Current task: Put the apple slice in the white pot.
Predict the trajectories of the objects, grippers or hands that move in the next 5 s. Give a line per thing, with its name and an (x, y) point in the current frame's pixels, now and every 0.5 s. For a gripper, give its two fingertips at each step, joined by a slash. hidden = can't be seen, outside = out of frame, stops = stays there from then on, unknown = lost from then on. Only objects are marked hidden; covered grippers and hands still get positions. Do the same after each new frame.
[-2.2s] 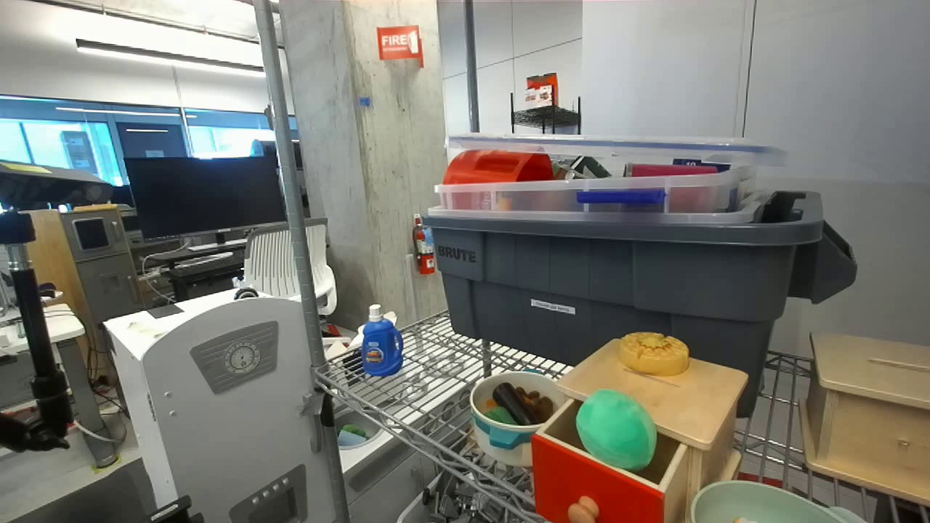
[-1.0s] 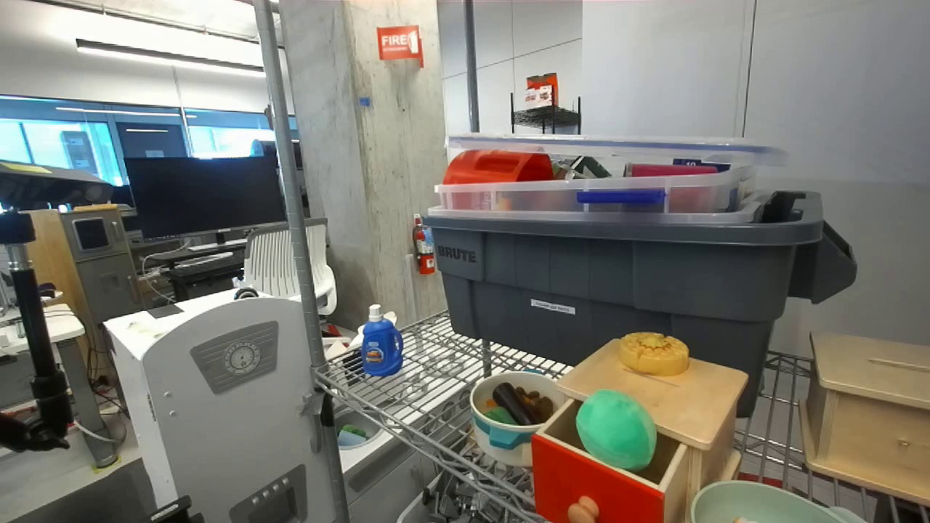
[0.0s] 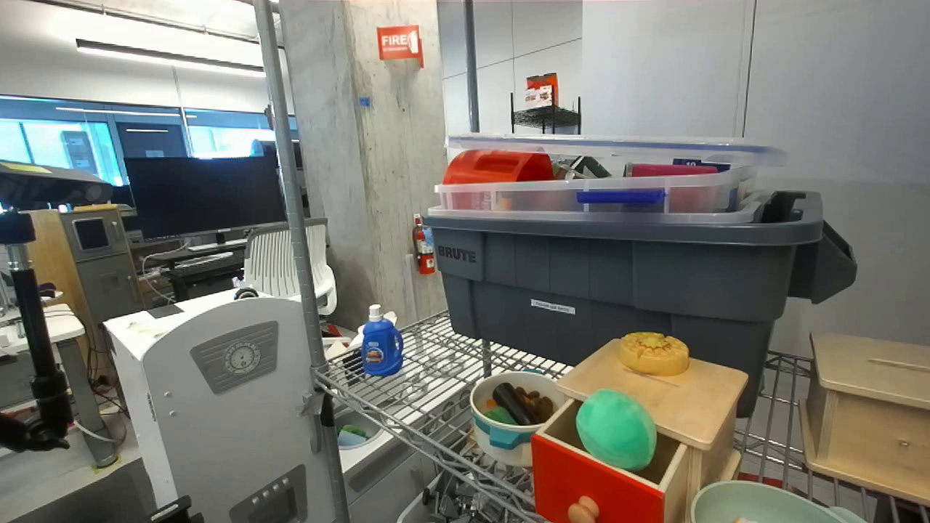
gripper: outside outside outside outside outside (583, 9)/(461, 87) (806, 142)/(623, 174) outside/(709, 213) outside/(776, 298) outside/(818, 367) outside/(810, 366)

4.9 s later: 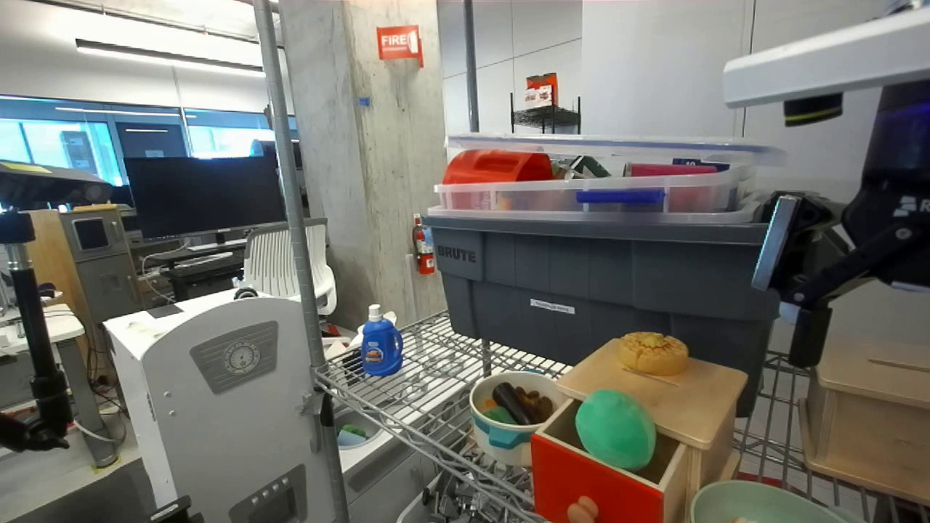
gripper: outside/(810, 367) outside/(810, 371) outside/(783, 460) outside/(786, 495) outside/(757, 476) outside/(732, 479) outside/(734, 485) outside/(736, 484) outside/(745, 494) outside/(751, 498) outside/(752, 498)

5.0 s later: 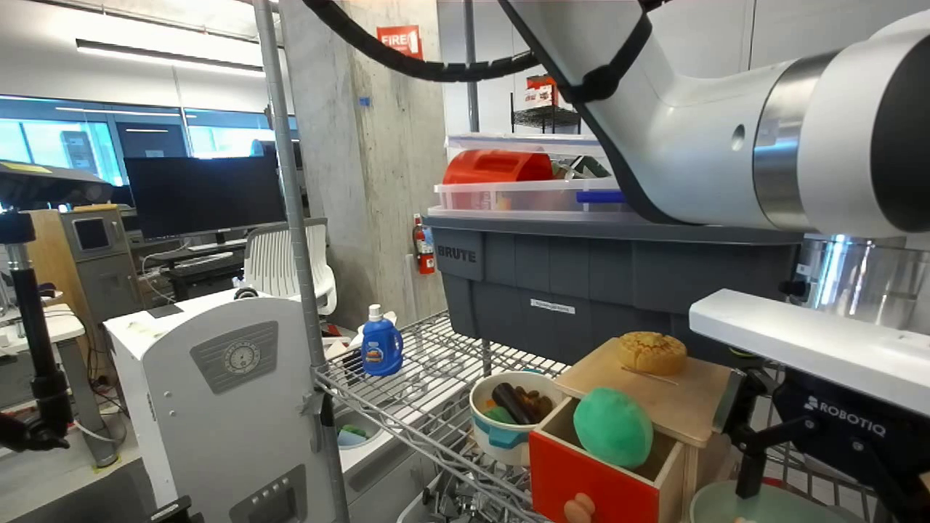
green plush ball: (612, 427) (602, 423) (599, 421) stops
gripper: outside/(752, 498) outside outside outside outside/(734, 465) outside/(705, 461) outside/(709, 479) outside/(713, 498) outside/(718, 508) outside/(721, 505) outside/(723, 500)

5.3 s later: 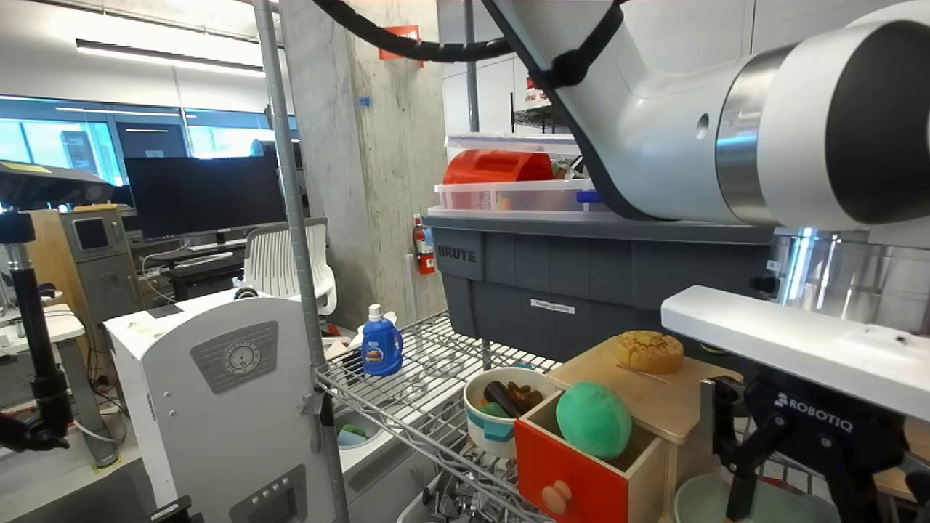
mint green pot: (759, 513) (759, 513) (759, 513) (766, 515) (770, 517) (773, 517) (778, 518) (784, 518) (789, 519) stops
gripper: outside/(738, 516) outside outside outside/(735, 513) outside outside outside outside outside outside outside

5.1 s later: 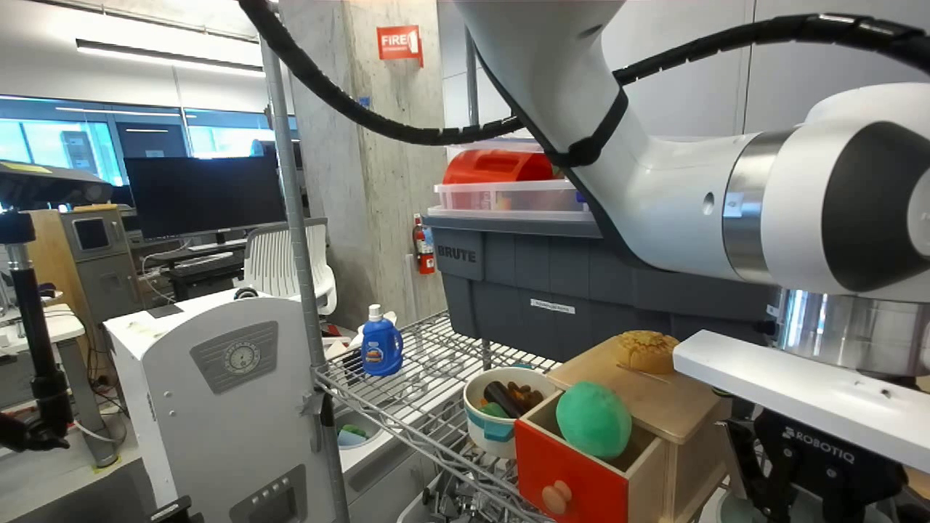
white and orange toy food piece: hidden hidden (732, 482) (718, 466) (688, 444) (650, 413) (617, 385) (585, 360) (533, 331) (505, 333) (475, 336)
green plush ball: (593, 420) (591, 418) (589, 417) (589, 417) (577, 413) (563, 407) stops
gripper: outside outside (774, 506)/(733, 482) (756, 481)/(716, 459) (724, 458)/(687, 439) (684, 426)/(649, 411) (659, 398)/(625, 386) (618, 369)/(589, 360) (561, 337)/(538, 333) (532, 338)/(511, 335) (499, 341)/(480, 337)

